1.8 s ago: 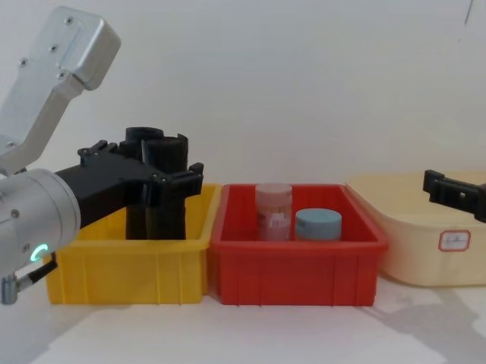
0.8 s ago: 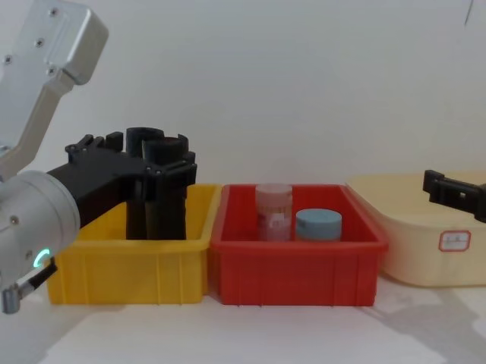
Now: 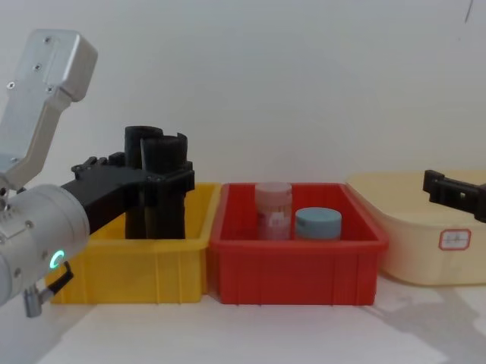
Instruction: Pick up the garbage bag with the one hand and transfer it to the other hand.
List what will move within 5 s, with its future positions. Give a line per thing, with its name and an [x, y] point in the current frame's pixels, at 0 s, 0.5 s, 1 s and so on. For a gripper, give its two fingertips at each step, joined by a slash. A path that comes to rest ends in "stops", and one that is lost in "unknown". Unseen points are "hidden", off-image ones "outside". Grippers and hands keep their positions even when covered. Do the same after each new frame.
black garbage bag roll: [165, 214] [165, 214] [168, 203] [184, 147] [229, 77] [310, 76] [374, 106] [415, 125] [426, 125] [429, 126] [432, 126]
robot's left gripper: [127, 157]/[191, 168] [145, 155]/[202, 165] [161, 152]/[195, 158] [175, 97]/[207, 104] [231, 6]/[263, 16] [316, 12]/[347, 20] [395, 56]/[427, 61] [426, 66]/[459, 69] [436, 66]/[469, 69] [439, 66]/[472, 69] [440, 66]/[473, 68]
robot's right gripper: [425, 173]/outside [425, 173]/outside [425, 173]/outside [425, 173]/outside [425, 173]/outside [425, 173]/outside [425, 173]/outside [425, 173]/outside [410, 174]/[480, 164] [396, 173]/[465, 166] [390, 163]/[453, 157]

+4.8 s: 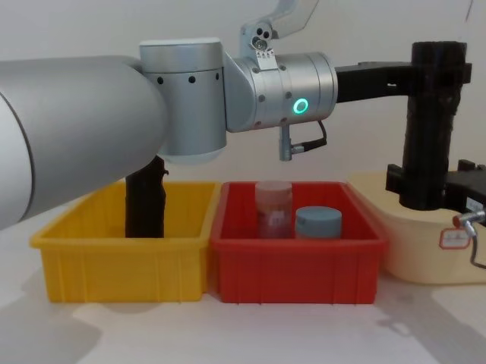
black garbage bag roll: [431, 126] [434, 126] [435, 124] [448, 121] [469, 117] [484, 114] hidden hidden hidden hidden hidden
robot's left gripper: [439, 66]/[473, 69] [440, 66]/[474, 68] [440, 66]/[473, 68] [429, 65]/[484, 69] [426, 65]/outside [426, 65]/outside [426, 65]/outside [426, 65]/outside [425, 65]/outside [407, 38]/[471, 48] [349, 2]/[416, 19]
robot's right gripper: [391, 168]/[458, 161] [393, 158]/[441, 154] [400, 156]/[430, 153] [399, 155]/[430, 152] [418, 152]/[448, 150] [475, 140]/outside outside outside [470, 90]/outside [444, 109]/outside [401, 133]/[459, 114]

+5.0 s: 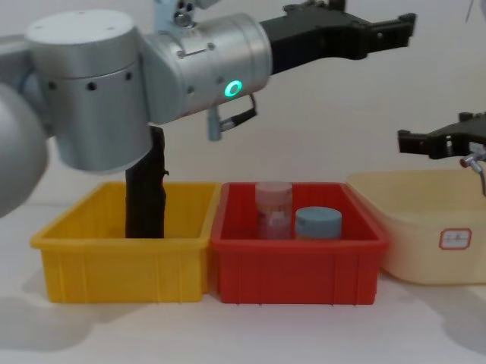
robot's left gripper: [349, 2]/[416, 19] [268, 22]/[337, 40] [234, 40]/[303, 58] [224, 44]/[293, 62] [221, 45]/[291, 64] stops
robot's right gripper: [401, 133]/[459, 114] [351, 140]/[406, 121] [324, 156]/[377, 133] [321, 176]/[373, 154] [309, 191]/[361, 172] [291, 202]/[344, 182] [281, 210]/[335, 189] [280, 215]/[333, 195] [280, 217]/[332, 199] [281, 215]/[333, 198] [283, 202]/[336, 187]

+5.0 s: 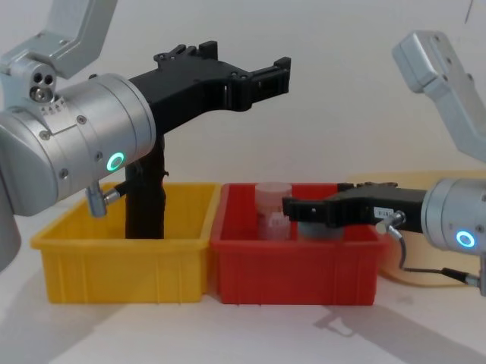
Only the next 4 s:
toothpick jar with blue lid: [320, 245] [320, 245] [319, 245] [323, 235] [343, 189] [363, 142] [390, 126] [428, 156] [450, 197]
robot's right gripper: [283, 202]/[336, 187] [285, 207]/[336, 191] [286, 212]/[337, 196] [288, 215]/[327, 201] [294, 197]/[327, 188] [320, 105]/[355, 102] [379, 74]/[414, 70] [410, 116]/[443, 106] [420, 157]/[463, 138]

